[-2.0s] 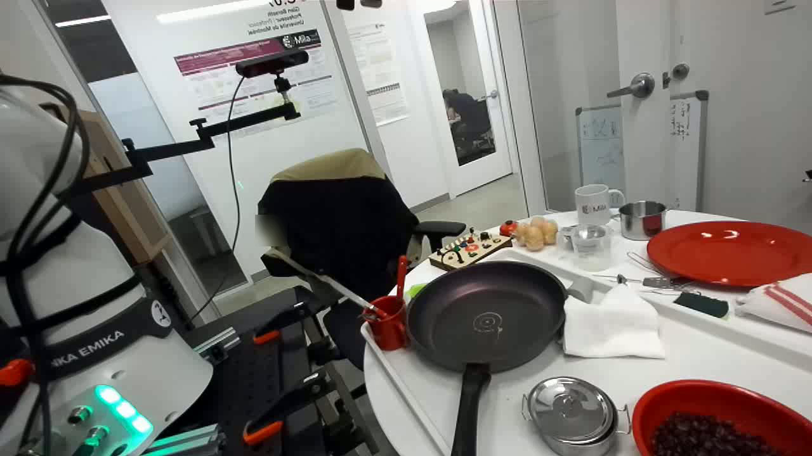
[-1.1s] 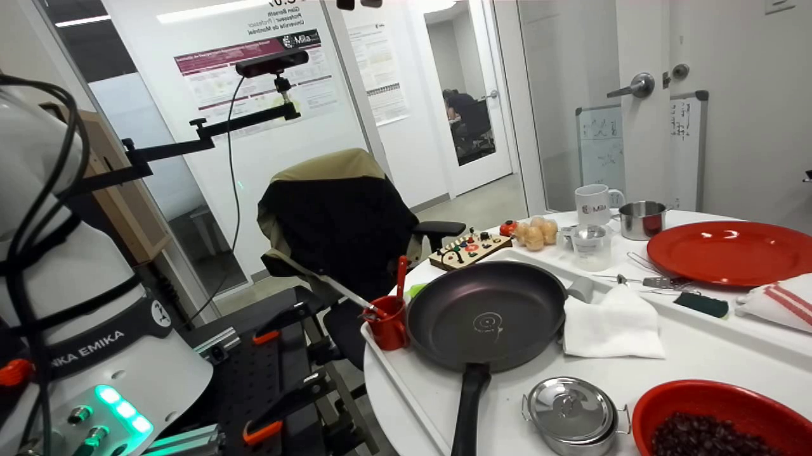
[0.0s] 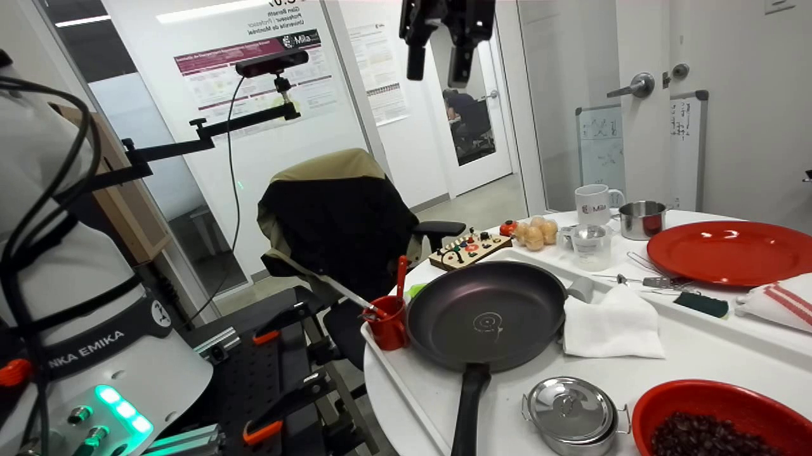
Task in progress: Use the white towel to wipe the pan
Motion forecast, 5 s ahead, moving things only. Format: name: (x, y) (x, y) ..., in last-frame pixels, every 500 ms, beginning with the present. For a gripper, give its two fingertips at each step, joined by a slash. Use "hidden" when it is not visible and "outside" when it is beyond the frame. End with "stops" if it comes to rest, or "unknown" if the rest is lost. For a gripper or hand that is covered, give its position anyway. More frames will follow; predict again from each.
gripper: (459, 88)/(419, 83) (526, 166)/(476, 156) (544, 262)/(494, 240) (583, 275)/(533, 249) (580, 266)/(548, 234) (596, 283)/(572, 248) (598, 281)/(574, 246) (603, 294)/(578, 259) (622, 320)/(596, 283) (635, 332)/(610, 296) (641, 352)/(615, 314)

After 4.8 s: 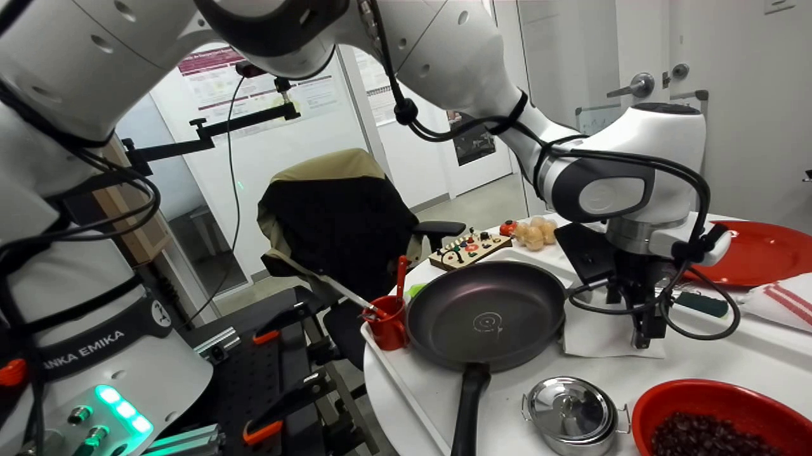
white towel: (613, 324) (616, 325) (618, 323) (630, 327) (616, 298) (601, 267) (579, 242) (526, 258) (493, 287) (478, 306) (475, 308)
gripper: (639, 347)/(614, 310) (643, 348)/(619, 315) (640, 336)/(631, 324) (651, 337)/(645, 330) (674, 296)/(667, 290) (659, 247)/(650, 244) (604, 227)/(595, 226) (543, 238)/(535, 238) (506, 274)/(497, 274) (486, 290)/(477, 292) (483, 289)/(475, 291)

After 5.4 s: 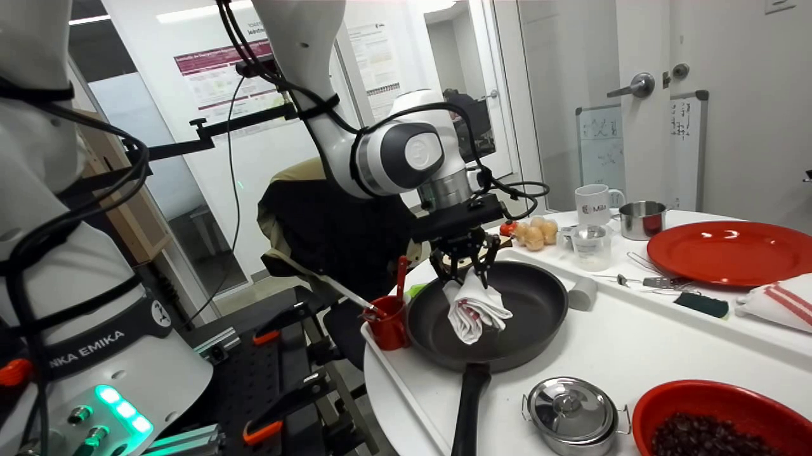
white towel: (476, 308) (472, 305) (464, 300) (477, 326) (484, 337) (507, 339) (503, 328) (476, 308) (498, 323) (502, 325) (470, 308)
gripper: (483, 290)/(475, 291) (481, 288)/(473, 290) (475, 281)/(468, 282) (492, 312)/(485, 311) (498, 326)/(491, 325) (540, 335)/(532, 333) (526, 319)/(519, 318) (485, 293)/(479, 292) (528, 315)/(521, 313) (537, 320)/(530, 318) (478, 293)/(472, 292)

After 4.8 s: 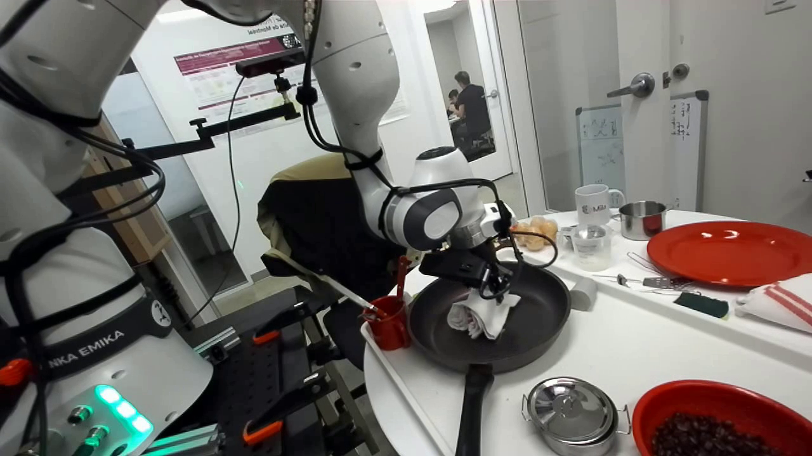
white towel: (483, 313) (476, 313) (501, 327) (489, 325) (460, 320) (452, 329) (472, 340) (492, 334) (506, 321) (519, 307) (521, 293)
gripper: (498, 300)/(492, 299) (485, 296)/(479, 295) (536, 322)/(529, 320) (497, 305)/(491, 303) (469, 302)/(463, 300) (468, 317)/(462, 315) (495, 341)/(488, 338) (522, 329)/(515, 328) (547, 305)/(540, 307) (535, 293)/(529, 295) (544, 258)/(538, 260)

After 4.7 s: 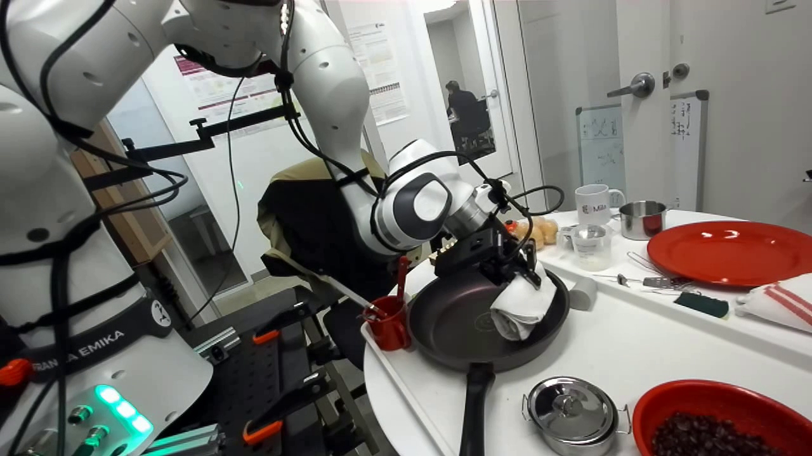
white towel: (524, 303) (520, 288) (511, 278) (487, 279) (467, 288) (455, 305) (458, 318) (480, 324) (509, 305) (549, 303) (575, 318)
gripper: (536, 284)/(530, 286) (543, 255)/(536, 257) (523, 261)/(517, 261) (499, 259)/(494, 257) (481, 268)/(475, 265) (466, 285)/(461, 281) (476, 306)/(471, 302) (503, 311)/(496, 308) (524, 283)/(517, 281) (571, 275)/(563, 273) (600, 292)/(591, 289)

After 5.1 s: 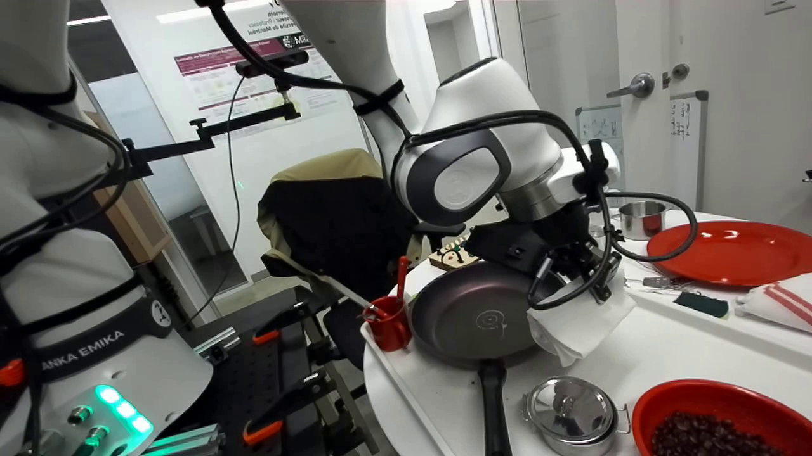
white towel: (580, 323) (583, 332) (593, 327) (604, 334) (612, 341) (621, 341) (629, 344) (636, 346) stops
gripper: (603, 297)/(594, 294) (607, 307)/(598, 303) (617, 301)/(607, 298) (626, 312)/(617, 307) (631, 319)/(623, 314) (642, 321)/(625, 310) (657, 324)/(614, 297) (657, 323)/(611, 292) (652, 306)/(607, 277) (627, 280)/(585, 254) (584, 281)/(549, 253)

